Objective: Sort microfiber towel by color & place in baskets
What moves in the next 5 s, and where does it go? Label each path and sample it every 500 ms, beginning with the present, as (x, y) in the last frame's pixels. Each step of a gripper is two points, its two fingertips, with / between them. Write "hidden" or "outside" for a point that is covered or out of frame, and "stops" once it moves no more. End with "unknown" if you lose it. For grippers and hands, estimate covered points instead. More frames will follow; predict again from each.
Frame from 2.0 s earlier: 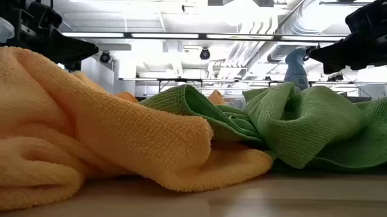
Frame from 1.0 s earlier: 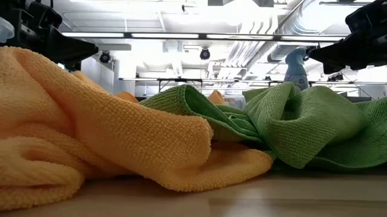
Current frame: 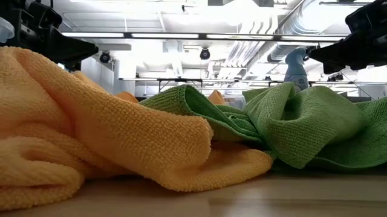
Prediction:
orange microfiber towel: (124, 113) (124, 113) (124, 113) (124, 113) (124, 113) (124, 113) (124, 113) (124, 110) (124, 87) (123, 53) (79, 39)
robot's left gripper: (98, 50)/(96, 48) (99, 51)/(98, 48) (102, 45)/(101, 43) (122, 34)/(122, 34) (140, 47)/(142, 42) (116, 77)/(119, 74) (114, 99)/(116, 99) (115, 104)/(115, 104) (121, 59)/(121, 59) outside outside

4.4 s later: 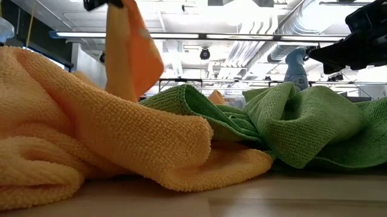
orange microfiber towel: (132, 55) (87, 41) (43, 27) (24, 21) hidden hidden hidden hidden hidden hidden hidden
robot's left gripper: (122, 6)/(122, 6) outside outside outside outside outside outside outside outside outside outside

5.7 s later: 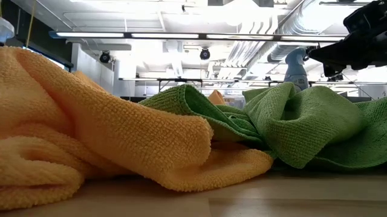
green microfiber towel: (302, 122) (302, 122) (302, 122) (302, 122) (302, 122) (302, 122) (302, 123) (300, 118) (276, 86) (236, 55) (213, 54)
robot's left gripper: outside outside (102, 13)/(97, 6) (84, 40)/(78, 36) (80, 35)/(73, 31) (78, 34)/(69, 30) (78, 35)/(69, 29) (78, 34)/(70, 29) (80, 35)/(72, 30) (91, 41)/(87, 38) (96, 45)/(95, 43)
robot's right gripper: (310, 56)/(310, 56) (307, 45)/(307, 45) (287, 13)/(287, 13) (278, 31)/(278, 31) (290, 51)/(305, 55) (279, 83)/(305, 87) (273, 85)/(294, 90) (272, 98)/(279, 99) (260, 45)/(261, 45) outside (215, 24)/(215, 24)

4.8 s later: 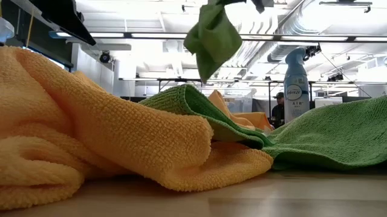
green microfiber towel: (213, 40) (213, 75) (204, 99) hidden hidden hidden hidden hidden hidden hidden hidden
orange microfiber towel: (94, 110) (94, 110) (94, 110) (94, 110) (94, 110) (94, 110) (94, 110) (94, 110) (94, 110) (94, 110) (97, 98)
robot's left gripper: (95, 44)/(93, 41) (97, 47)/(96, 45) (97, 49)/(97, 46) (97, 49)/(97, 46) (96, 49)/(97, 46) (96, 49)/(97, 46) (96, 49)/(95, 45) (103, 59)/(104, 53) (88, 64)/(98, 60) (70, 78)/(83, 76) (85, 80)/(85, 80)
robot's right gripper: (217, 7)/(217, 7) (209, 51)/(209, 51) (204, 85)/(204, 85) (210, 107)/(211, 107) (213, 105)/(220, 105) (220, 67)/(227, 67) (221, 36)/(225, 39) (260, 34)/(264, 38) (269, 30)/(270, 33) (274, 29)/(275, 33) (287, 17)/(287, 22)

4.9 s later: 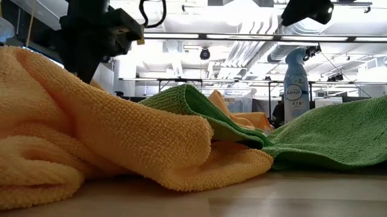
orange microfiber towel: (94, 110) (110, 53) (88, 37) (37, 34) hidden hidden hidden hidden hidden hidden hidden
robot's left gripper: (78, 86)/(83, 86) (102, 10)/(103, 10) outside outside outside outside outside outside outside outside outside
robot's right gripper: (284, 20)/(284, 24) (295, 20)/(295, 24) (314, 28)/(313, 32) (321, 25)/(321, 31) (315, 35)/(315, 41) (305, 35)/(306, 40) (305, 35)/(306, 40) (305, 35)/(306, 41) (304, 36)/(305, 41) (304, 35)/(305, 41) (287, 34)/(288, 38)

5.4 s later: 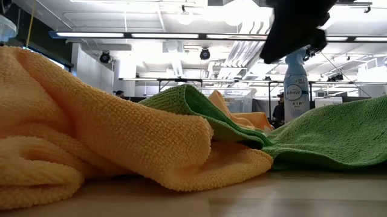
green microfiber towel: (334, 136) (334, 136) (334, 136) (333, 136) (333, 136) (333, 135) (299, 108) (257, 74) (222, 49) (214, 58) (206, 68)
robot's left gripper: outside outside (97, 16)/(97, 16) (92, 44)/(92, 44) (93, 42)/(93, 42) (93, 42)/(93, 42) (92, 42)/(92, 42) (93, 42)/(93, 42) (94, 42)/(94, 42) stops
robot's right gripper: (261, 61)/(264, 64) (230, 60)/(236, 69) (272, 83)/(285, 91) (306, 92)/(324, 99) (308, 117)/(327, 123) (321, 131)/(322, 131) (293, 48)/(294, 48) outside outside (219, 6)/(219, 6) (207, 30)/(207, 30)

